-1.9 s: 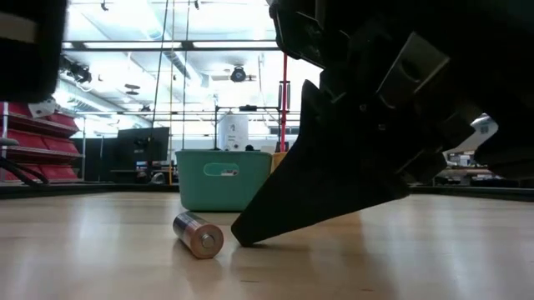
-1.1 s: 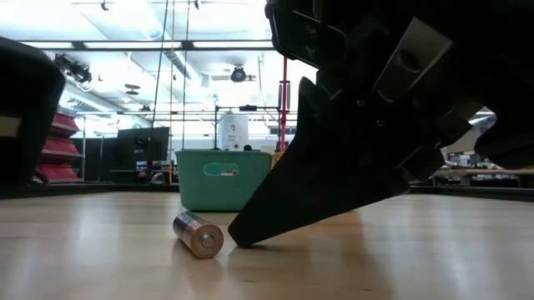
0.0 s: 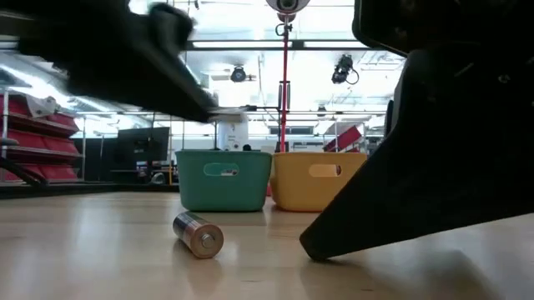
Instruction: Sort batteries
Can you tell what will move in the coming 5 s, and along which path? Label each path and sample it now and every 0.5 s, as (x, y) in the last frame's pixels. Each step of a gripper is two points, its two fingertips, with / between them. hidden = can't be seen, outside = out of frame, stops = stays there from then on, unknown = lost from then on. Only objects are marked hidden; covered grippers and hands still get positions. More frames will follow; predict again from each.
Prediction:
black and copper Duracell battery: (198, 234) (198, 234) (198, 234) (198, 234) (198, 234) (198, 234) (198, 234) (198, 234) (197, 231) (202, 227) (207, 225)
robot's left gripper: (215, 113)/(211, 115) (294, 116)/(294, 117) (294, 117)/(298, 123) (256, 60)/(247, 54) (87, 114)/(23, 114) (32, 139)/outside outside outside (21, 142)/outside (24, 143)/outside (23, 144)/outside
robot's right gripper: (308, 248)/(308, 248) (305, 245)/(305, 245) (295, 220)/(299, 221) (293, 225)/(304, 229) (177, 159)/(222, 191) (175, 132)/(227, 165) (217, 172)/(266, 197) (205, 135)/(248, 156) (168, 229)/(229, 240) (235, 282)/(260, 274) (238, 275)/(249, 270)

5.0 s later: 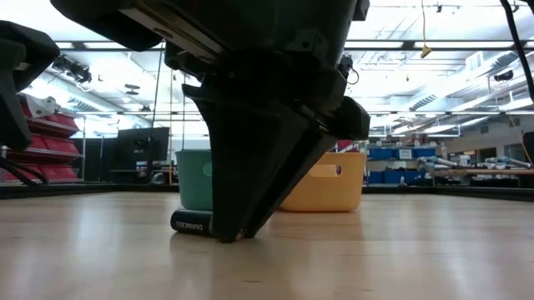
black and copper Duracell battery: (207, 225) (191, 134) (197, 105) (203, 76) (229, 138) hidden hidden hidden hidden hidden hidden
small dark battery: hidden hidden hidden hidden hidden hidden hidden hidden hidden (100, 119) (201, 84)
robot's left gripper: (23, 144)/outside (8, 151)/outside (4, 50)/outside outside outside outside outside outside outside (41, 164)/outside (228, 84)/(221, 70)
robot's right gripper: (238, 275)/(249, 270) (211, 148)/(219, 149) (215, 128)/(222, 129) (214, 83)/(221, 85) (236, 107)/(245, 107) (225, 105)/(252, 107) (221, 95)/(249, 99) (221, 95)/(249, 99) (222, 92)/(250, 97) (287, 81)/(314, 87) (376, 64)/(400, 67)

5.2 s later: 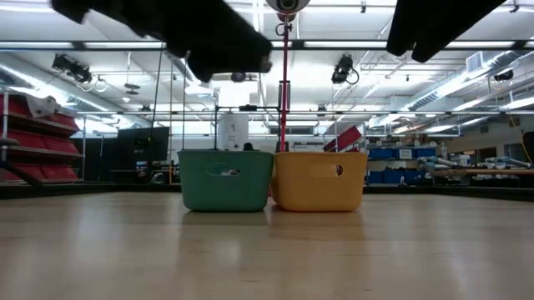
robot's left gripper: (267, 67)/(267, 50) (289, 77)/(292, 63) (297, 90)/(299, 73) (300, 82)/(300, 63) (270, 29)/(266, 5) (218, 19)/outside (218, 44)/(212, 29) (209, 51)/(206, 43) (183, 34)/(180, 26) (179, 70)/(177, 65) (175, 69)/(174, 67)
robot's right gripper: (393, 57)/(415, 61) (388, 50)/(412, 54) (381, 55)/(404, 58) (360, 48)/(380, 48) (320, 4)/(331, 5) (366, 9)/(366, 9) (313, 61)/(313, 61) (344, 37)/(344, 37) (393, 24)/(393, 24) (412, 9)/(412, 9) (420, 26)/(420, 26)

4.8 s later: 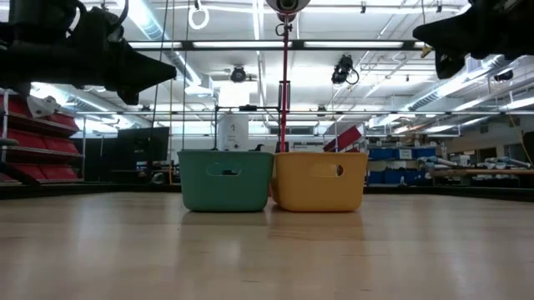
robot's left gripper: (177, 72)/(176, 69) (160, 66)/(159, 65) (153, 81)/(153, 80) (153, 84)/(153, 82) (145, 79)/(145, 78) (142, 81)/(142, 81) (137, 78)/(137, 78) (140, 83)/(139, 82) stops
robot's right gripper: (414, 32)/(414, 32) (430, 26)/(430, 26) (423, 71)/(423, 71) (421, 72)/(421, 72) (420, 74)/(420, 74) (416, 84)/(416, 84) (415, 90)/(414, 90) stops

